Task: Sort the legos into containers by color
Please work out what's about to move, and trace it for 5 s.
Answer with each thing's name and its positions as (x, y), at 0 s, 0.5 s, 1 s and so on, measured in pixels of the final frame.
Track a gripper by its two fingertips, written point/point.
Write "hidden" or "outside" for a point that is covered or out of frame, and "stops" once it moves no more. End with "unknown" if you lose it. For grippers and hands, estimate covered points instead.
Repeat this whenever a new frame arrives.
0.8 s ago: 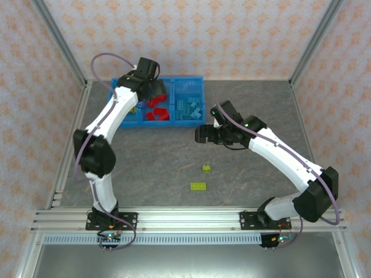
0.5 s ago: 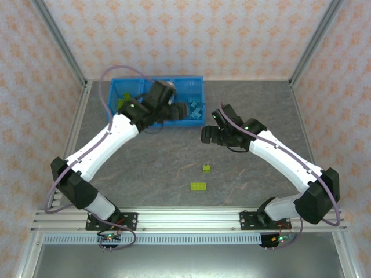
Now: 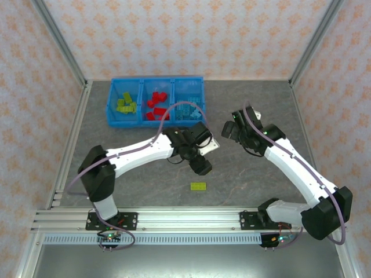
robot's left gripper: (199, 157)/(207, 169) (207, 165)/(211, 174) (210, 165)/(213, 170) (208, 158)/(216, 168) (206, 158)/(219, 169) (206, 163)/(213, 169) (198, 157)/(203, 160) (139, 101)/(146, 100) (123, 104)/(132, 100) (124, 97)/(134, 93) (179, 137)/(188, 145)
robot's right gripper: (229, 130)/(249, 137) (231, 131)/(251, 139) (232, 131)/(252, 139) (232, 129)/(252, 138) (243, 129)/(260, 142) (242, 132)/(258, 145) (237, 132)/(253, 145) (223, 129)/(238, 141) (223, 130)/(238, 141) (223, 129)/(238, 141) (226, 130)/(243, 140)

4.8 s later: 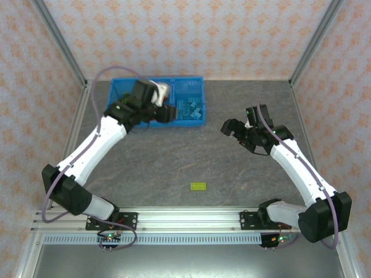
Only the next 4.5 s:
long lime green lego brick: (198, 186) (198, 186) (198, 186) (196, 181) (186, 157) hidden hidden (136, 97) stops
robot's left gripper: (163, 109)/(173, 112) (188, 169)/(191, 182) (194, 176)/(193, 196) (196, 183)/(196, 189) (192, 163)/(193, 168) (135, 93)/(141, 94) (129, 90)/(134, 90) (123, 96)/(132, 95) (117, 115)/(136, 113) (111, 137)/(131, 135)
robot's right gripper: (224, 130)/(241, 141) (227, 130)/(244, 141) (228, 130)/(245, 141) (229, 130)/(246, 140) (229, 130)/(246, 140) (229, 128)/(246, 139) (230, 128)/(247, 139) (230, 127)/(247, 139) (252, 120)/(273, 130) (252, 130)/(272, 135)

